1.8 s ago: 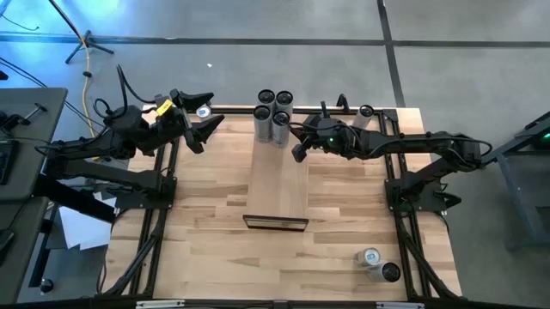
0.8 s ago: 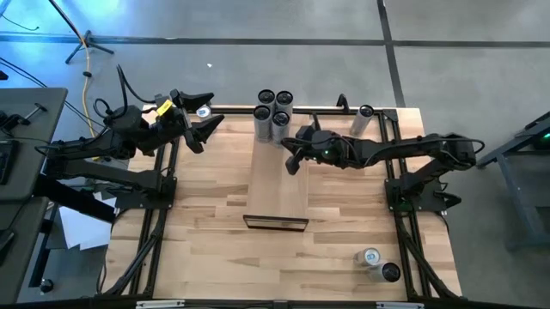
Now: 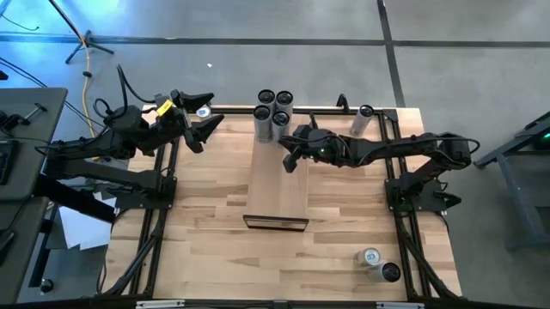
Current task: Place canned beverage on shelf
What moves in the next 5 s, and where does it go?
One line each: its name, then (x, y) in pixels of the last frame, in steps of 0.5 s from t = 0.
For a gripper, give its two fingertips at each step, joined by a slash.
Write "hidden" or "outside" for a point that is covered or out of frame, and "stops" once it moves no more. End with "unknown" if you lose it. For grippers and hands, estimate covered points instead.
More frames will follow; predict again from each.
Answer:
robot's left gripper: (215, 95)/(223, 114) (215, 95)/(223, 114) (215, 95)/(223, 114) (210, 99)/(216, 119) (198, 107)/(204, 129) (212, 119)/(216, 138) (222, 117)/(230, 134) (208, 114)/(217, 132) (202, 102)/(217, 113) (194, 100)/(211, 104) (196, 107)/(213, 108)
robot's right gripper: (279, 140)/(279, 140) (280, 136)/(280, 136) (280, 136)/(280, 136) (286, 147)/(286, 147) (297, 140)/(297, 140) (297, 141)/(297, 141) (297, 143)/(297, 143) (301, 130)/(301, 129) (303, 123)/(303, 123) (306, 132)/(306, 132) (309, 136)/(309, 136)

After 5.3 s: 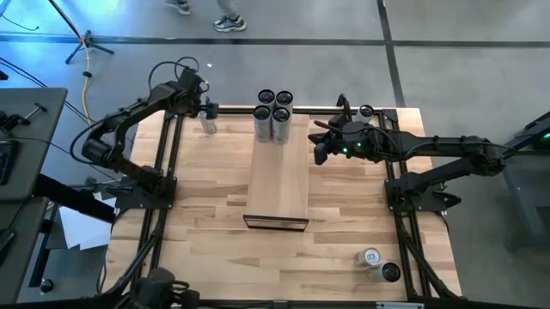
slim silver and blue can: (206, 120) (206, 120) (208, 125) (205, 137) (198, 150) (248, 142) (274, 153) (269, 155) (265, 157) (259, 158) (265, 161)
robot's left gripper: (196, 115)/(213, 116) (198, 115)/(214, 117) (202, 120)/(211, 122) (201, 127)/(208, 131) (192, 142)/(194, 149) (241, 135)/(240, 143) (267, 146)/(268, 157) (265, 145)/(266, 157) (259, 149)/(260, 160) (254, 144)/(257, 155) (265, 150)/(269, 162)
robot's right gripper: (309, 136)/(309, 136) (309, 136)/(309, 136) (309, 136)/(309, 136) (301, 139)/(301, 139) (297, 137)/(297, 137) (310, 132)/(310, 132) (344, 131)/(344, 131) (322, 141)/(322, 141) (317, 145)/(317, 138) (304, 167)/(303, 146) (295, 175)/(297, 154)

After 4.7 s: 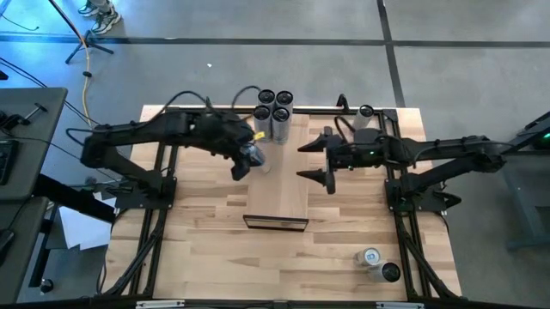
slim silver and blue can: (257, 159) (270, 162) stops
robot's left gripper: (254, 149)/(258, 161) (267, 153)/(271, 165) (268, 153)/(272, 166) (266, 153)/(269, 165) (267, 152)/(269, 165) (267, 151)/(269, 166) (259, 145)/(262, 162) (244, 142)/(246, 161) (233, 147)/(238, 162) (222, 115)/(232, 131) (221, 115)/(232, 130)
robot's right gripper: (297, 172)/(298, 151) (290, 178)/(293, 158) (277, 180)/(281, 161) (281, 171)/(282, 169) (280, 167)/(280, 167) (280, 167)/(280, 167) (280, 167)/(280, 167) (284, 168)/(284, 168) (287, 190)/(287, 190) (287, 181)/(289, 176) (281, 197)/(288, 174)

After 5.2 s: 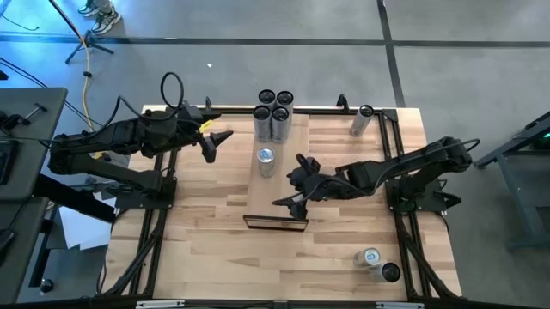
slim silver and blue can: (266, 163) (266, 163) (266, 163) (266, 163) (266, 162) (269, 159) (282, 157) (284, 153) (289, 150) (293, 151) (285, 154)
robot's right gripper: (279, 200)/(286, 177) (271, 188)/(288, 170) (257, 178)/(277, 162) (259, 167)/(282, 157) (259, 161)/(281, 152) (263, 158)/(277, 153) (277, 159)/(290, 150) (282, 160)/(293, 149) (287, 145)/(297, 133) (293, 154)/(296, 142) (279, 163)/(280, 149)

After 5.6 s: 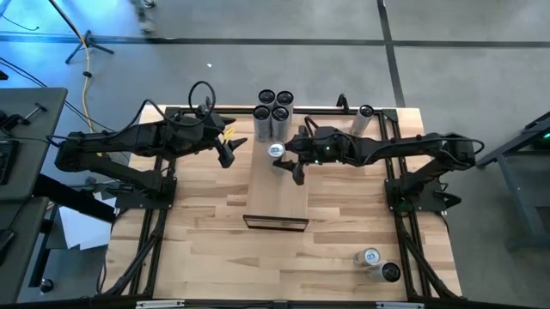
robot's left gripper: (236, 121)/(245, 137) (236, 121)/(245, 137) (236, 121)/(245, 137) (235, 120)/(245, 136) (235, 120)/(245, 137) (229, 128)/(236, 146) stops
robot's right gripper: (274, 162)/(276, 149) (274, 162)/(277, 149) (276, 164)/(281, 144) (304, 170)/(310, 153) (314, 195)/(321, 183) (295, 211)/(312, 198) (269, 191)/(292, 184) (268, 165)/(291, 160) (269, 154)/(292, 151) (271, 151)/(291, 149) (276, 150)/(290, 147)

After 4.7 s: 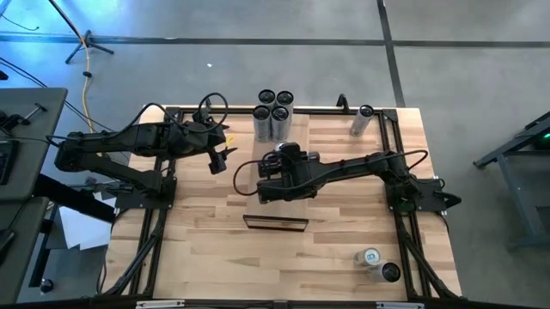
slim silver and blue can: (280, 157) (285, 153) (300, 144) (310, 138) (296, 145) (283, 152) stops
robot's left gripper: (229, 128)/(235, 146) (229, 128)/(235, 146) (229, 128)/(235, 146) (229, 128)/(235, 147) (232, 126)/(238, 145) (236, 121)/(244, 140) stops
robot's right gripper: (277, 150)/(290, 149) (279, 149)/(293, 143) (295, 138)/(308, 130) (305, 133)/(317, 126) (288, 152)/(289, 140) (275, 154)/(278, 141) (273, 153)/(276, 140) (275, 152)/(279, 140) (275, 152)/(280, 140) (275, 156)/(281, 141) (276, 157)/(282, 140)

